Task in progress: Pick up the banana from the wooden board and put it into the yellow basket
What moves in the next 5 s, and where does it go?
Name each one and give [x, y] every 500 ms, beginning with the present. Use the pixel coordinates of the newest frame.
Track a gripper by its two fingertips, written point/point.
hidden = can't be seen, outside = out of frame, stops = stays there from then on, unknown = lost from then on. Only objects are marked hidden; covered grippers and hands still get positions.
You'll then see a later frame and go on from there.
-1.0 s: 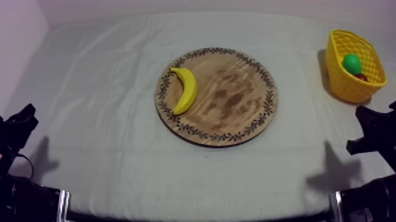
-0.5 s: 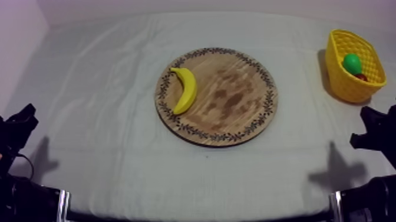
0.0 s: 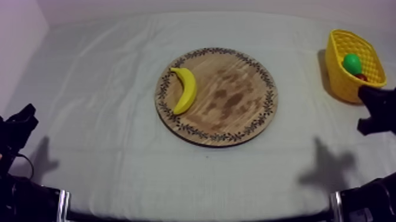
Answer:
yellow banana: [188, 91] [188, 91] [188, 91] [188, 91] [188, 91] [188, 91] [188, 91] [188, 91] [186, 91] [202, 66] [285, 55]
robot's right gripper: [366, 99]/[367, 99] [361, 2]/[363, 2] outside [213, 41]/[215, 40] [200, 56]/[229, 41] [192, 70]/[228, 47] [187, 76]/[221, 56] [180, 98]/[212, 77] [186, 94]/[203, 82] [203, 69]/[217, 60] [289, 39]/[304, 32]

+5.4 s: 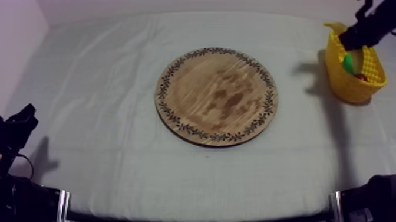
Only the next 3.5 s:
yellow banana: [351, 46] [358, 58] [358, 68] [353, 71] stops
robot's right gripper: [348, 50]/[362, 47] [368, 54]/[381, 54] [354, 63]/[377, 61] [361, 57]/[363, 57] [361, 71]/[362, 71] [378, 96]/[378, 96] [385, 97]/[386, 97] [374, 117]/[375, 117]

